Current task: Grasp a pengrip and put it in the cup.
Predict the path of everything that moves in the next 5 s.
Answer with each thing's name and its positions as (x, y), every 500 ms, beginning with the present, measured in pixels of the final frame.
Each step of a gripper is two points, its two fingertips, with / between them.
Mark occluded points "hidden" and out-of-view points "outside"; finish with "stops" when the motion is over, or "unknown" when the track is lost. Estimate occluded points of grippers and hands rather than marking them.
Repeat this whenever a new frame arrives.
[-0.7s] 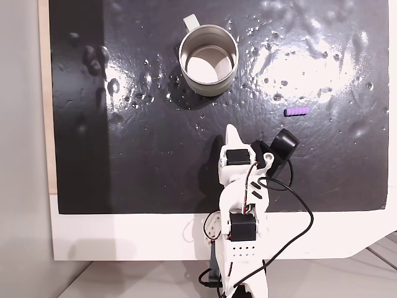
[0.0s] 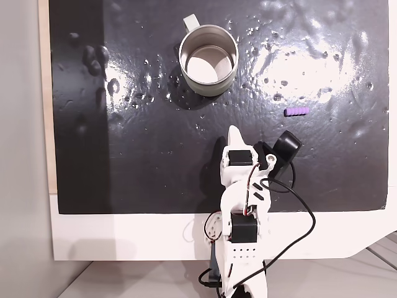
purple pen grip: (297, 112) (297, 112) (297, 112) (297, 112) (297, 112) (298, 115) (303, 120) (325, 113) (323, 87) hidden hidden
gripper: (238, 129)/(238, 129) (249, 139)/(249, 139) (285, 150)/(290, 128) (304, 133)/(307, 108) (300, 127)/(300, 105) (297, 126)/(296, 107) (298, 126)/(298, 125) (324, 116)/(325, 115) (327, 97)/(328, 96) (266, 51)/(266, 50) (214, 56)/(214, 55)

